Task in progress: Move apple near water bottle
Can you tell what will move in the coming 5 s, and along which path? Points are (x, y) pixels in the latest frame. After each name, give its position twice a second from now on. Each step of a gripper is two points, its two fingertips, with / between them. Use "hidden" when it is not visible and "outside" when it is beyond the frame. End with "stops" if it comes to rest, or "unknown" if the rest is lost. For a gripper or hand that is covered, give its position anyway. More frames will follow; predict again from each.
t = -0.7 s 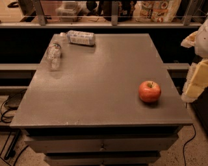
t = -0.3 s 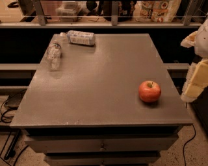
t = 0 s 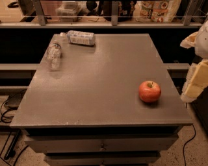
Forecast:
red apple: (150, 92) (150, 92) (150, 92) (150, 92) (149, 91) (146, 85) (138, 71) (137, 71) (126, 68) (109, 65) (93, 60)
robot gripper: (184, 100)/(180, 45) (168, 106)/(165, 56) (154, 110)/(152, 64) (145, 111)/(145, 71) (146, 107)/(146, 78) (142, 98)/(142, 75) (135, 85)/(134, 62) (134, 84)/(133, 62) (122, 81)/(123, 59) (104, 76)/(107, 56) (88, 70)/(93, 53)

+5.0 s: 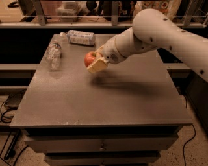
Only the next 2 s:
red apple: (93, 60) (82, 59) (76, 58) (72, 59) (69, 59)
robot gripper: (88, 70)/(93, 53) (77, 68)/(82, 52) (72, 68)/(78, 51) (68, 70)/(77, 49) (65, 73)/(76, 48)

